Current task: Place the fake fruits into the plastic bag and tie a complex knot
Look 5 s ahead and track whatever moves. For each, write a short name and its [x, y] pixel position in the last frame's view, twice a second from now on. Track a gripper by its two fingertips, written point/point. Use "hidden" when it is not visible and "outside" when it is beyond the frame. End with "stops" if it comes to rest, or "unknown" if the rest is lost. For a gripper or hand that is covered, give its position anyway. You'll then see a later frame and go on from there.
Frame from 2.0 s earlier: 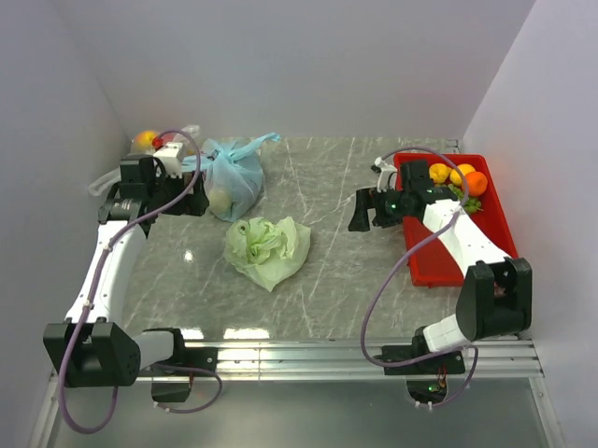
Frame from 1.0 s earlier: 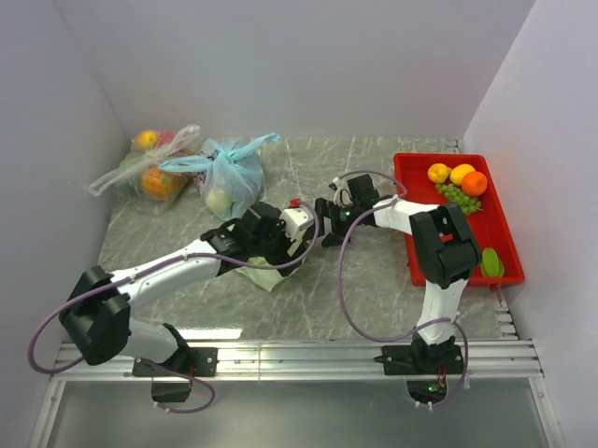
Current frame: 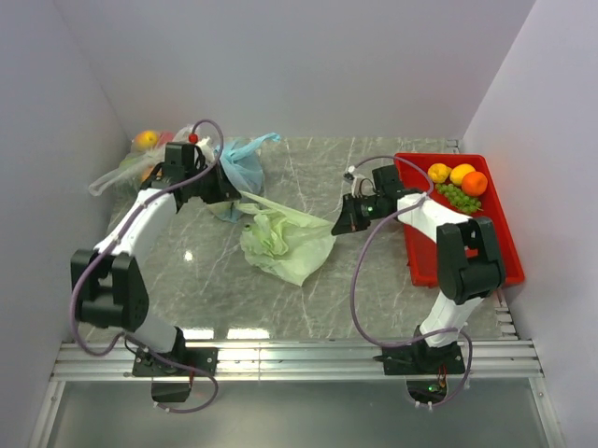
light green plastic bag: [285, 241] [300, 240] [301, 241] [292, 234] [292, 248] [292, 257] [298, 259] [301, 259] [305, 249] [309, 229] [312, 229]
robot's left gripper: [238, 194]/[238, 194] [233, 186]/[255, 191] [288, 215]/[306, 227] [198, 196]/[198, 196] [214, 194]/[214, 194] [266, 163]/[271, 166] [241, 185]/[258, 207] [276, 226]/[269, 258] [261, 230]/[261, 230] [241, 180]/[249, 186] [301, 170]/[318, 190]
robot's right gripper: [334, 234]/[334, 234] [345, 240]/[345, 240] [344, 241]/[344, 241] [361, 239]/[361, 239] [350, 258]/[350, 258] [343, 247]/[349, 239] [308, 227]/[326, 219] [309, 240]/[324, 237] [334, 242]/[334, 242] [351, 228]/[351, 228] [335, 205]/[335, 205]

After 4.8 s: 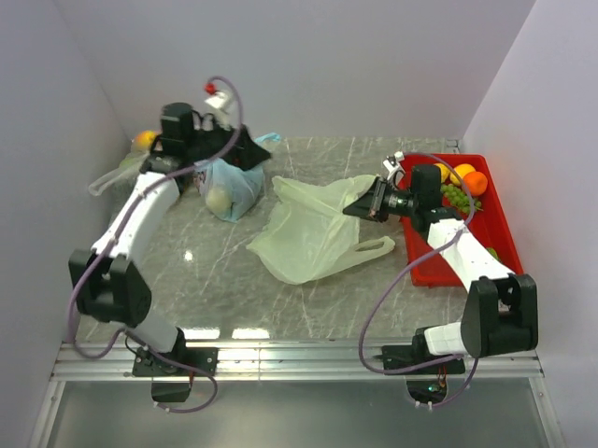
light green plastic bag: [313, 229] [309, 228] [301, 219] [305, 219] [317, 228] [315, 227] stops
green starfruit: [491, 263] [491, 263] hidden hidden hidden hidden [491, 263] hidden [480, 258] [442, 190] [366, 187]
robot's left gripper: [253, 142]/[271, 156] [315, 199]/[337, 216] [309, 204]/[309, 204] [296, 202]/[296, 202] [297, 216]/[297, 216] [298, 215]/[298, 215] [298, 213]/[298, 213] [298, 213]/[298, 213] [298, 212]/[298, 212] [299, 210]/[299, 210] [300, 208]/[300, 208]
robot's right gripper: [343, 210]/[343, 210] [327, 194]/[327, 194] [324, 192]/[338, 198] [379, 198]/[402, 195] [407, 211]/[431, 212] [456, 205]/[481, 207] [476, 254]/[503, 254] [480, 260]/[509, 260] [478, 266]/[492, 266] [447, 190]/[460, 191] [350, 182]/[360, 173]

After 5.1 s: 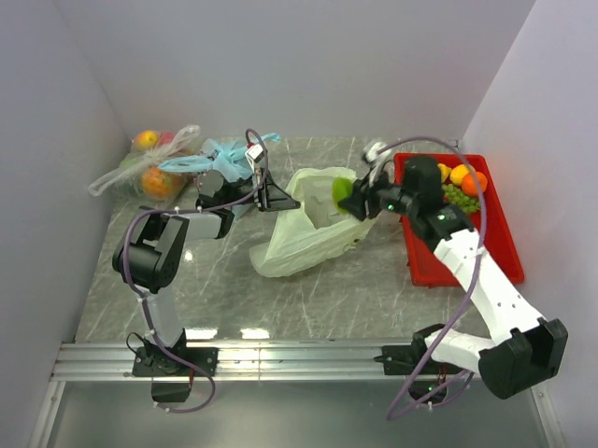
light green plastic bag: [314, 223] [313, 225] [308, 222] [307, 224] [302, 235] [305, 229] [311, 218] [308, 219] [308, 222] stops
green starfruit: [344, 194] [317, 214] [318, 233] hidden [306, 239] [304, 232] hidden hidden hidden hidden hidden
robot's left gripper: [301, 205]/[301, 205] [301, 204]/[301, 204] [301, 204]/[301, 204] [296, 204]/[296, 204] [291, 225]/[291, 225] [288, 224]/[288, 224] [280, 213]/[281, 213] [269, 181]/[276, 197] [307, 212]/[311, 238] [297, 272]/[297, 272] [296, 279]/[296, 279]
robot's right gripper: [338, 202]/[348, 192] [312, 228]/[321, 218] [318, 239]/[331, 222] [368, 213]/[386, 210] [336, 242]/[351, 246] [345, 216]/[345, 216] [341, 227]/[341, 227] [336, 230]/[336, 230] [335, 231]/[335, 231] [339, 237]/[340, 237] [397, 171]/[418, 170]

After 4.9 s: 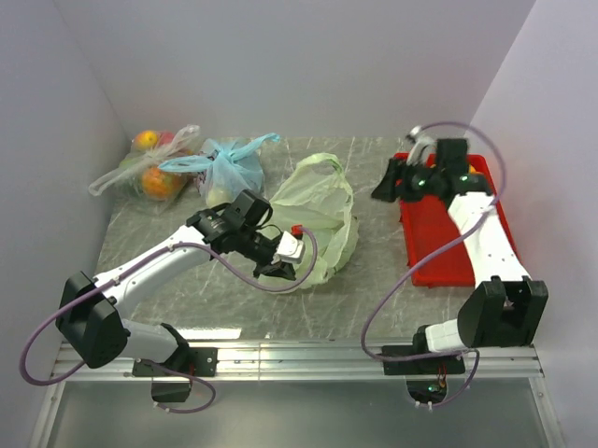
round yellow fruit: hidden [439, 173] [439, 173] [437, 174] [430, 174] [391, 172] [327, 210] [304, 247] [299, 267] stops
robot's right gripper: [371, 196]/[388, 196] [425, 171]/[450, 170] [429, 173]/[454, 169] [425, 174]/[448, 170] [421, 177]/[440, 174] [391, 159]/[407, 152] [308, 219]/[318, 210] [312, 215]/[327, 201] [436, 157]/[464, 157] [463, 177]/[493, 175] [461, 186]/[489, 183]

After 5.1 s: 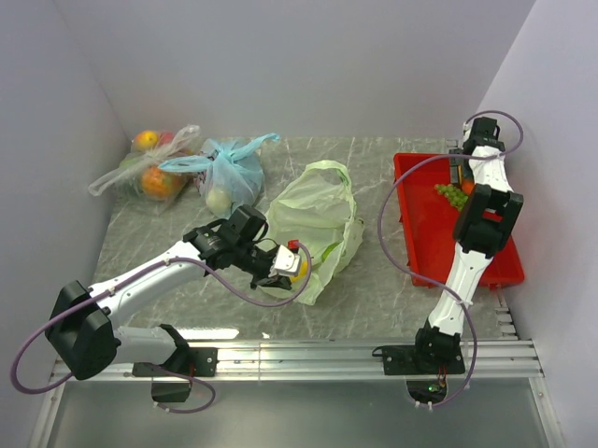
yellow lemon: [462, 175] [462, 175] [462, 174] [463, 174] [462, 175] [462, 175] [462, 174] [460, 173] [459, 174] [457, 176] [453, 157]
orange: [473, 185] [431, 157] [382, 167] [323, 222] [302, 242] stops
robot's right gripper: [461, 185]/[488, 182] [450, 176]/[476, 177] [339, 180]/[357, 166] [304, 227]/[321, 210] [406, 153]/[436, 149] [442, 168]/[469, 171] [444, 162]/[470, 169] [448, 171]/[474, 177] [447, 177]/[470, 182] [443, 180]/[467, 185] [447, 161]/[474, 164]

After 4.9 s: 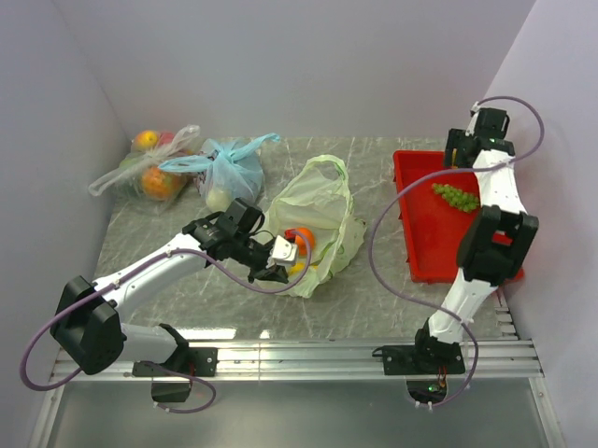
yellow lemon: [460, 157] [405, 157] [320, 214] [312, 249] [311, 251] stops
bunch of green grapes: [456, 197] [456, 197] [456, 197] hidden [456, 197] [455, 198] [451, 202] [394, 173] [340, 189] [301, 235] [291, 240]
robot's right gripper: [448, 165]/[474, 168] [396, 176]/[418, 164] [320, 236]/[331, 216] [328, 220]/[346, 199] [429, 199]/[456, 191] [443, 194]/[468, 186] [442, 207]/[450, 205] [433, 164]/[434, 164] [308, 192]/[309, 190] [296, 234]/[310, 220] [319, 150]/[341, 134]

